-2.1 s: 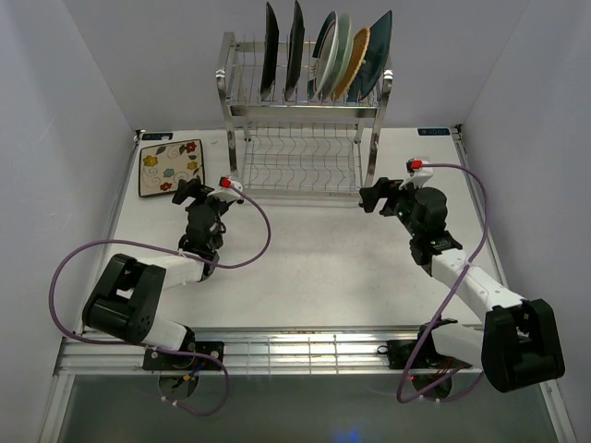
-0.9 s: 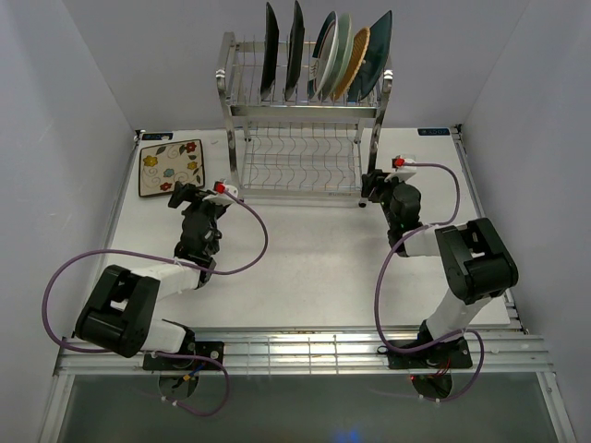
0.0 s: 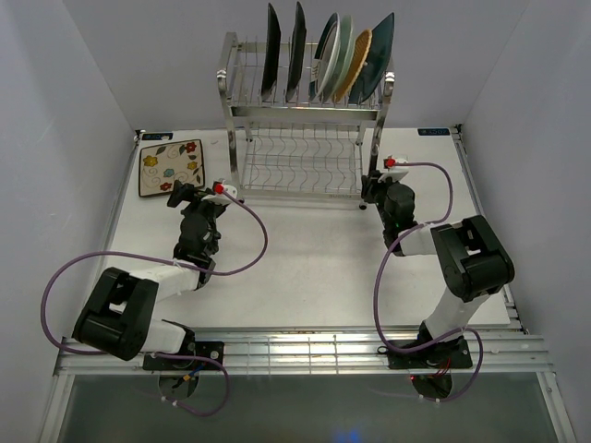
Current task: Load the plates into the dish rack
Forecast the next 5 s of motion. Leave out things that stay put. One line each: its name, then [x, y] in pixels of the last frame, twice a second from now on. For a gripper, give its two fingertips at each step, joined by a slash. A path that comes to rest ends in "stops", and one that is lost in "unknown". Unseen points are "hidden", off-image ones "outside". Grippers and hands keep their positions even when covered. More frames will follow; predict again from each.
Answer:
square floral plate: [172, 168] [172, 168] [172, 168] [172, 168] [172, 168] [172, 168] [171, 169] [168, 171] [166, 186] [169, 212] [175, 223]
robot's left gripper: [178, 180]/[206, 187] [178, 181]/[206, 188] [182, 184]/[209, 193] [182, 192]/[205, 204] [182, 188]/[203, 201] [179, 181]/[200, 195] [178, 176]/[198, 190] [182, 184]/[186, 187] [185, 203]/[186, 204] [194, 226]/[195, 226] [208, 231]/[208, 231]
robot's right gripper: [365, 175]/[372, 175] [369, 180]/[378, 180] [377, 169]/[400, 170] [383, 173]/[409, 174] [381, 177]/[407, 177] [381, 178]/[406, 178] [380, 178]/[405, 178] [379, 179]/[404, 178] [378, 179]/[403, 178] [373, 187]/[398, 185] [365, 189]/[389, 184]

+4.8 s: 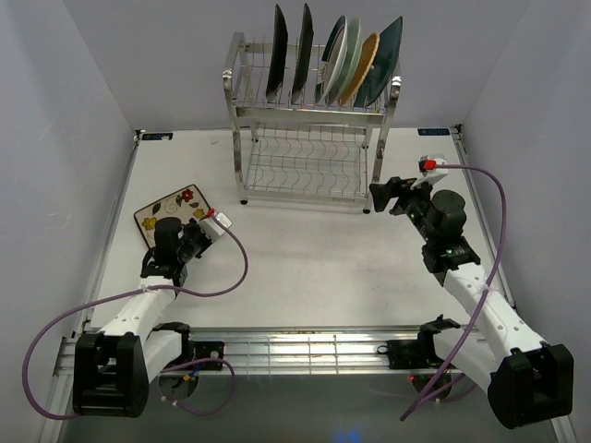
square floral plate: [175, 223] [175, 223] [175, 223] [175, 223] [174, 222] [174, 221] [176, 224] [184, 232] [195, 237] [202, 239] [206, 240]
robot's left gripper: [207, 229]/[207, 229] [199, 224]/[217, 243] [204, 230]/[221, 250] [198, 220]/[215, 237] [197, 217]/[213, 233] [204, 225]/[209, 231] [207, 232]/[208, 234] [218, 236]/[220, 238] [228, 239]/[229, 241] [231, 237]/[232, 238] [232, 226]/[233, 227]
robot's right gripper: [370, 185]/[395, 181] [350, 204]/[371, 194] [344, 210]/[363, 200] [344, 209]/[363, 200] [344, 209]/[364, 199] [345, 208]/[364, 198] [345, 207]/[366, 197] [333, 217]/[348, 206] [295, 212]/[309, 203] [279, 211]/[294, 204] [276, 209]/[290, 199]

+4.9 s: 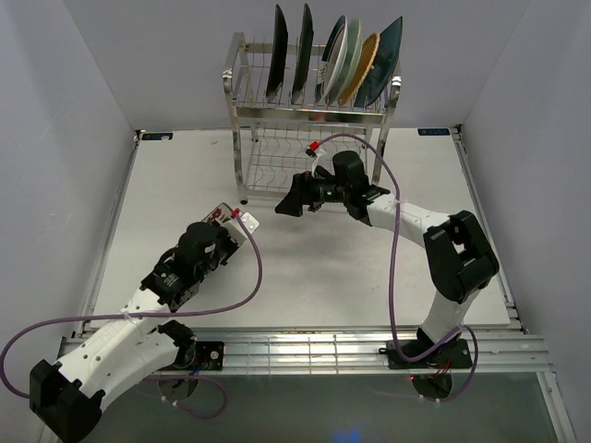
square floral plate: [205, 240] [207, 241] [211, 246] [216, 252] [221, 257] [222, 261] [224, 265] [228, 266] [232, 276] [236, 278] [246, 264]
robot's left gripper: [231, 232]/[233, 233] [230, 223]/[231, 223] [235, 228]/[235, 229] [239, 237]/[240, 238] [242, 243]/[242, 244] [242, 247]/[243, 248] [246, 252]/[247, 253] [242, 239]/[251, 253] [229, 223]/[249, 251] [230, 217]/[249, 248] [230, 217]/[249, 248]
robot's right gripper: [275, 210]/[289, 202] [281, 215]/[294, 198] [282, 244]/[283, 217] [269, 246]/[264, 216] [258, 239]/[250, 209] [257, 250]/[248, 231] [251, 254]/[246, 247] [251, 255]/[247, 252] [255, 259]/[254, 258] [261, 260]/[260, 259] [263, 247]/[262, 246]

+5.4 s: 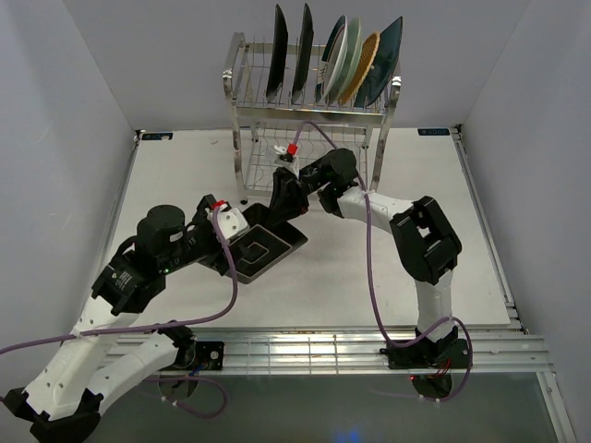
square floral plate: [253, 243] [259, 210] [265, 185] [267, 179] [260, 175] [253, 171] [264, 187] [274, 203] [280, 210] [284, 216] [286, 218]
robot's left gripper: [231, 216]/[250, 248] [220, 208]/[242, 239] [221, 213]/[242, 245] [219, 212]/[241, 244] [220, 209]/[243, 241] [211, 208]/[236, 239] [196, 214]/[223, 245] [206, 226]/[227, 260] [220, 212]/[240, 246] [221, 199]/[243, 233] [225, 199]/[246, 234]
robot's right gripper: [264, 225]/[264, 224] [254, 196]/[253, 195] [263, 164]/[262, 164] [267, 160]/[267, 160] [271, 156]/[270, 155] [256, 159]/[255, 158] [254, 193]/[254, 192] [268, 199]/[268, 198] [274, 210]/[274, 209] [279, 212]/[279, 210] [280, 213]/[279, 212]

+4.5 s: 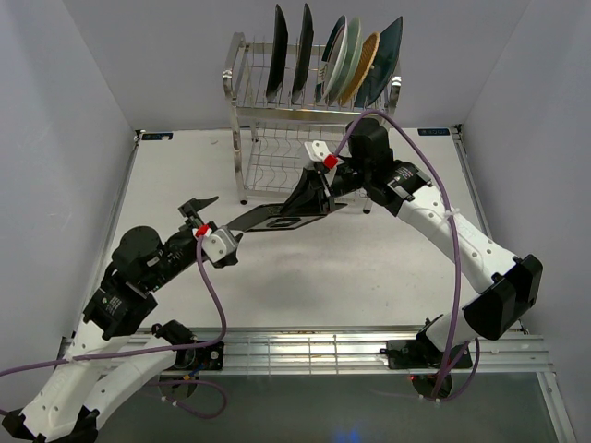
square floral plate: [284, 216] [286, 218] [286, 219] [287, 219] [288, 219] [289, 225] [290, 232] [286, 237] [282, 242] stops
robot's left gripper: [221, 198]/[243, 232] [224, 199]/[246, 233] [203, 190]/[236, 216] [211, 191]/[242, 218] [228, 212]/[250, 246] [242, 217]/[258, 253] [255, 218]/[265, 252] [258, 226]/[262, 250] [262, 249]/[263, 253] [262, 251]/[262, 257] [264, 247]/[264, 263]
robot's right gripper: [279, 212]/[279, 211] [280, 213]/[279, 212] [281, 214]/[280, 213] [281, 213]/[280, 212] [282, 214]/[281, 213] [291, 220]/[290, 219] [296, 227]/[295, 226] [295, 232]/[294, 231] [291, 235]/[291, 233] stops

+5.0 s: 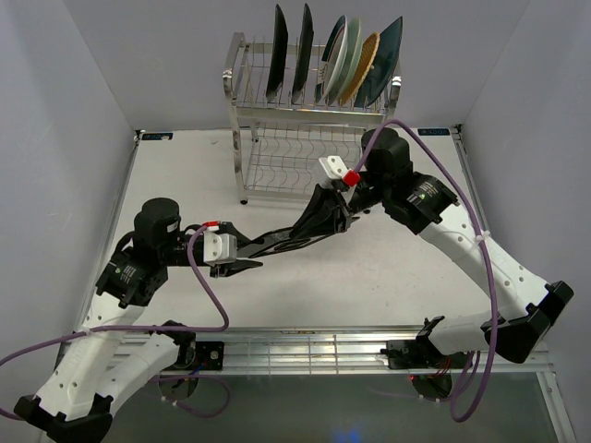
square floral plate: [281, 241] [282, 240] [283, 239] [282, 234] [276, 227] [255, 207] [233, 177] [225, 137] [224, 89] [229, 59] [233, 42]
robot's left gripper: [264, 247]/[264, 263] [267, 254]/[267, 254] [266, 251]/[266, 251] [264, 249]/[264, 249] [256, 245]/[256, 245] [243, 228]/[243, 228] [218, 206]/[218, 206] [215, 170]/[215, 170] [214, 122]/[214, 122] [228, 82]/[228, 82] [234, 59]/[234, 59]
robot's right gripper: [288, 235]/[288, 234] [287, 238]/[287, 236] [288, 236]/[284, 227] [290, 238]/[279, 196] [296, 212]/[304, 171] [334, 188]/[363, 167] [348, 189]/[380, 179] [349, 213]/[380, 205] stops

